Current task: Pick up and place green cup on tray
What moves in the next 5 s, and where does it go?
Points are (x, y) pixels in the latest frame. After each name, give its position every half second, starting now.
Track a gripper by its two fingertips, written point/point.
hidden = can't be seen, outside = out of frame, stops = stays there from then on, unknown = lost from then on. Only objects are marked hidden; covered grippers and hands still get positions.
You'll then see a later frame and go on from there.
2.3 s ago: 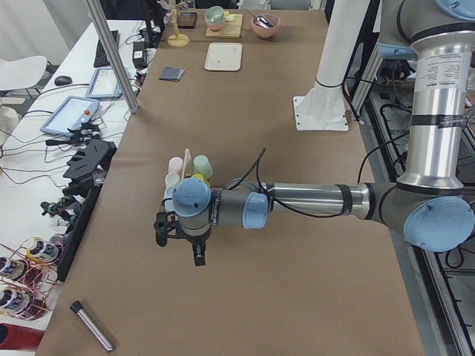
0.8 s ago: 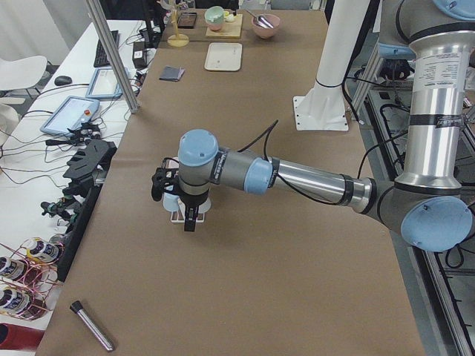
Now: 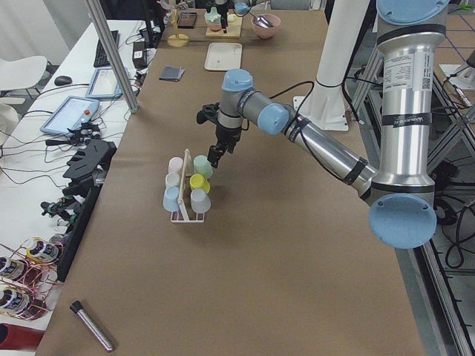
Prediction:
left gripper (near arm): (211, 162)/(215, 168) (213, 145)/(226, 157) (214, 137)/(232, 152) (215, 143)/(228, 160) (215, 150)/(225, 167) (216, 154)/(223, 172) (211, 156)/(218, 175) (206, 157)/(212, 176) (201, 157)/(207, 175) stops
right gripper (far arm): (225, 33)/(225, 30) (224, 38)/(224, 35) (224, 42)/(224, 39) (225, 43)/(225, 40) (226, 44)/(226, 41) (226, 45)/(226, 42) (227, 45)/(227, 42) (227, 44)/(227, 42) (227, 41)/(227, 40) stops

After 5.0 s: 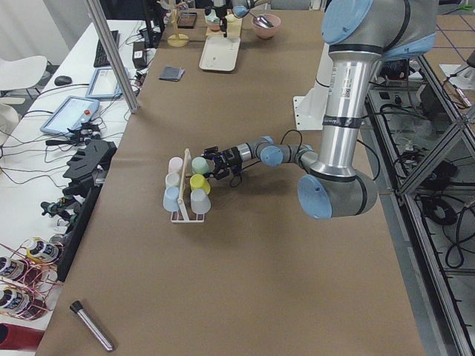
green cup: (203, 166) (202, 161) (201, 157) (200, 147) (198, 133) (196, 119) (200, 108) (212, 101) (225, 94) (229, 97) (229, 104)
cream rectangular tray: (220, 53) (215, 56) (211, 59) (213, 71) (221, 90) (228, 109) (233, 120) (233, 121) stops
left gripper (near arm): (201, 159)/(206, 174) (201, 154)/(204, 169) (200, 150)/(203, 164) (198, 140)/(202, 154) (195, 125)/(202, 139) (192, 111)/(201, 124) (195, 101)/(206, 112) (206, 98)/(219, 103) (217, 94)/(231, 94) (221, 98)/(235, 96) (223, 105)/(236, 102)
right gripper (far arm): (226, 38)/(226, 36) (221, 41)/(221, 40) (217, 44)/(217, 43) (219, 55)/(219, 54) (226, 73)/(226, 72) (233, 91)/(233, 89) (236, 100)/(236, 98) (235, 99)/(235, 97) (234, 98)/(234, 95) (230, 90)/(230, 87) (224, 78)/(224, 75)

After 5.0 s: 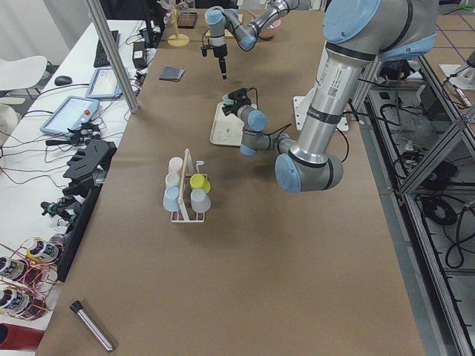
left gripper (near arm): (223, 105)/(236, 102) (223, 107)/(237, 104) (224, 109)/(237, 107) (224, 111)/(238, 107) (224, 111)/(239, 107) (223, 111)/(239, 107) (197, 116)/(209, 115) (172, 120)/(180, 123) (147, 124)/(151, 131) (163, 170)/(166, 176) (180, 216)/(182, 222)
right gripper (far arm): (224, 79)/(224, 76) (227, 62)/(227, 59) (231, 45)/(231, 42) (234, 30)/(234, 28) (238, 17)/(238, 15) (242, 12)/(242, 10) stops

